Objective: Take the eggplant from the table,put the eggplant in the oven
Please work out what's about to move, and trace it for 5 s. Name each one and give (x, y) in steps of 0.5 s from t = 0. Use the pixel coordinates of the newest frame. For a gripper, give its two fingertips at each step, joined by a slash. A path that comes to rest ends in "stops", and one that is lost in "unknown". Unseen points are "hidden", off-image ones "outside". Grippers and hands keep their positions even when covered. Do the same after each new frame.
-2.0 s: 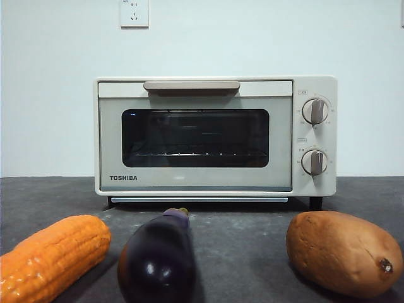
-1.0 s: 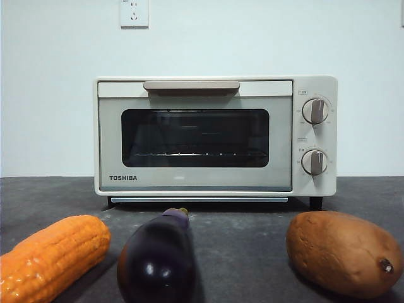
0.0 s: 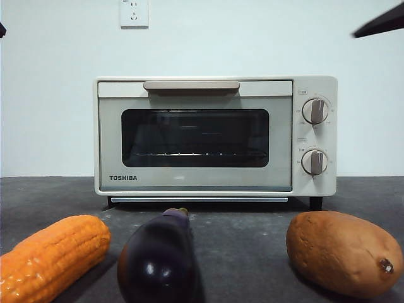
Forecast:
purple eggplant: (158, 256) (158, 256) (158, 256) (157, 257) (201, 243) hidden hidden hidden hidden hidden (331, 5)
oven door with glass window: (196, 136) (196, 136) (196, 136) (196, 136) (196, 136) (196, 136) (196, 136) (194, 139) (192, 156) (191, 203) (191, 203)
left gripper: (3, 36)/(6, 31) (4, 35)/(8, 30) (4, 35)/(8, 30) (3, 37)/(7, 32) (3, 40)/(6, 35) (77, 23)/(81, 19) (168, 49)/(172, 46) (185, 83)/(190, 80) (183, 82)/(188, 80) (147, 17)/(152, 14) (57, 68)/(62, 64)
right gripper: (335, 0)/(352, 35) (230, 44)/(270, 90) (152, 173)/(206, 191) (134, 236)/(190, 243) (143, 235)/(196, 237) outside outside outside outside outside outside

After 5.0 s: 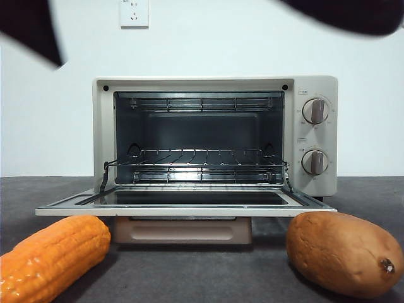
purple eggplant: (335, 2) (254, 81) (218, 129) (219, 142) (220, 144) (220, 144) (220, 144) (220, 144) (220, 143) (220, 134) (220, 133)
oven door with glass window: (191, 203) (191, 203) (191, 203) (191, 203) (191, 203) (191, 203) (191, 203) (191, 202) (191, 198) (193, 167) (196, 136)
left gripper: (58, 67)/(63, 63) (22, 94)/(27, 89) (9, 100)/(15, 95) (9, 99)/(15, 94) (11, 104)/(16, 99) (23, 138)/(28, 133) (39, 196)/(45, 191) (46, 235)/(52, 230) (58, 229)/(65, 224) (81, 187)/(86, 182) (97, 105)/(102, 101)
right gripper: outside (188, 111)/(185, 122) (190, 130)/(188, 142) (192, 141)/(186, 150) (191, 143)/(181, 150) (195, 113)/(192, 118) (198, 76)/(200, 78) outside outside outside outside

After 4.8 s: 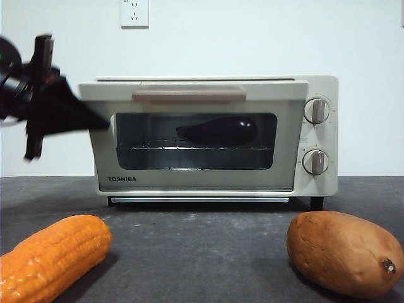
left gripper: (105, 129)/(109, 125) (88, 75)/(92, 71) (58, 67)/(63, 62) (26, 114)/(30, 107) (23, 119)/(28, 112) outside outside outside outside outside outside
right gripper: outside outside (344, 93)/(350, 99) (332, 101)/(335, 107) (331, 96)/(334, 102) (331, 96)/(334, 102) (331, 96)/(334, 102) (330, 92)/(333, 98) (330, 90)/(332, 96) outside outside

